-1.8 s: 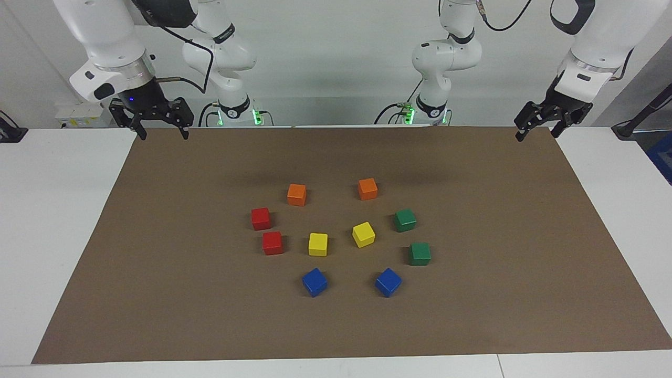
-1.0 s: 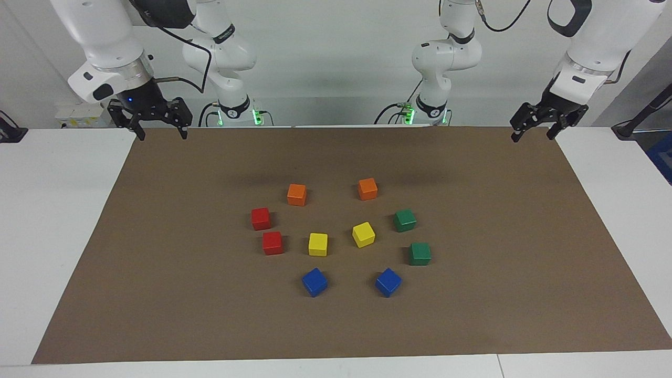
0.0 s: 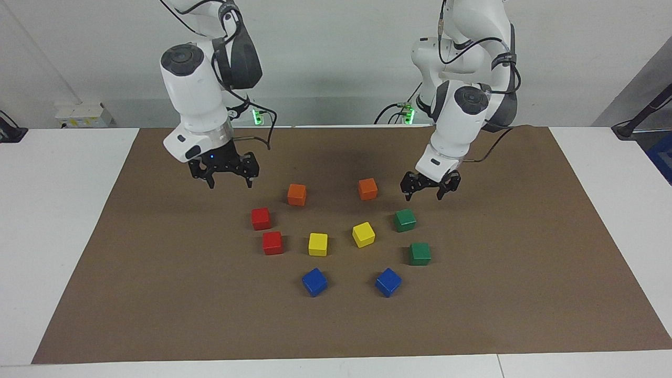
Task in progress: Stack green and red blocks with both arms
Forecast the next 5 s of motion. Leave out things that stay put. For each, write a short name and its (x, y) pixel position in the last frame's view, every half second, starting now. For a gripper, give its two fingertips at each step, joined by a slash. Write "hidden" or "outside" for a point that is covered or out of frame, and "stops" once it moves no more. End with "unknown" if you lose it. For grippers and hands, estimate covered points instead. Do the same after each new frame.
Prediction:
red block: (260, 218) (260, 218) (260, 218) (260, 218) (260, 219) (221, 227) (192, 236) stops
green block: (404, 219) (404, 219) (404, 219) (404, 219) (402, 220) (442, 216) (495, 212) (531, 211) (531, 213) stops
robot's left gripper: (409, 199)/(438, 198) (402, 213)/(429, 210) (394, 220)/(420, 217) (390, 221)/(416, 217) (391, 223)/(406, 221) (421, 219)/(436, 216) (490, 213)/(505, 211) (526, 208)/(541, 207) (518, 214)/(533, 214) (516, 215)/(533, 215) (517, 213)/(544, 214)
robot's right gripper: (213, 185)/(248, 185) (228, 208)/(260, 207) (238, 213)/(268, 211) (245, 216)/(274, 214) (249, 222)/(275, 220) (220, 227)/(238, 225) (180, 244)/(198, 242) (182, 244)/(200, 242) (183, 245)/(202, 243) (171, 234)/(203, 230) (227, 221)/(261, 218)

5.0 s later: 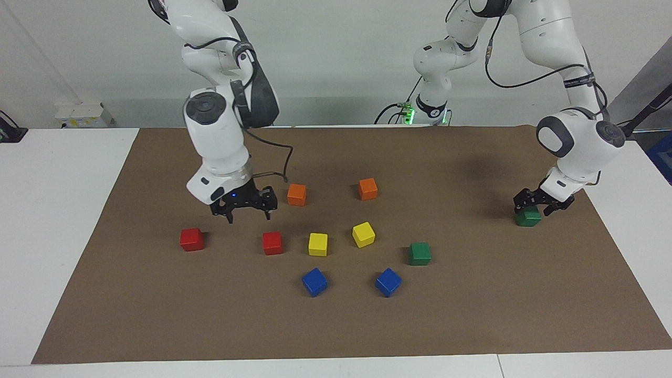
red block: (272, 243) (272, 243) (272, 243) (272, 243) (262, 237) (216, 221) (178, 218) (178, 226) (179, 230) (183, 232) (185, 232)
green block: (420, 253) (420, 253) (420, 253) (420, 253) (420, 253) (420, 254) (431, 251) (475, 232) (532, 207) (542, 205) (539, 206)
robot's left gripper: (518, 212)/(545, 214) (509, 213)/(541, 214) (455, 226)/(487, 227) (427, 248)/(458, 250) (414, 255)/(445, 258) (407, 256)/(436, 259) (412, 258)/(429, 260) (474, 234)/(493, 234) (525, 211)/(543, 212) stops
robot's right gripper: (232, 221)/(266, 218) (250, 237)/(283, 235) (255, 244)/(286, 243) (257, 245)/(287, 244) (262, 244)/(279, 243) (207, 218)/(227, 217) (167, 219)/(188, 217) (171, 228)/(190, 226) (173, 231)/(192, 229) (176, 233)/(195, 231) (179, 234)/(197, 232)

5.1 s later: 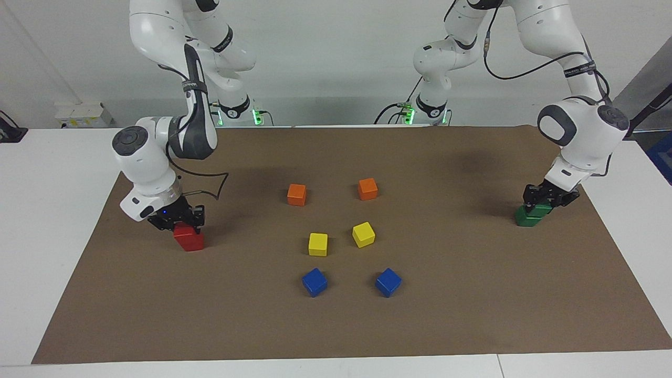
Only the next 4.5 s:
robot's left gripper: (529, 211)/(546, 212) (528, 211)/(545, 211) (525, 206)/(554, 208) (551, 190)/(582, 190) (548, 170)/(577, 165) (544, 154)/(574, 149) (528, 145)/(560, 142) (528, 146)/(561, 143) (528, 147)/(561, 144) (532, 147)/(566, 143)
robot's right gripper: (179, 234)/(197, 232) (179, 234)/(198, 232) (179, 234)/(197, 232) (172, 234)/(202, 231) (168, 228)/(200, 225) (156, 175)/(192, 171) (150, 145)/(188, 142) (148, 155)/(186, 152) stops

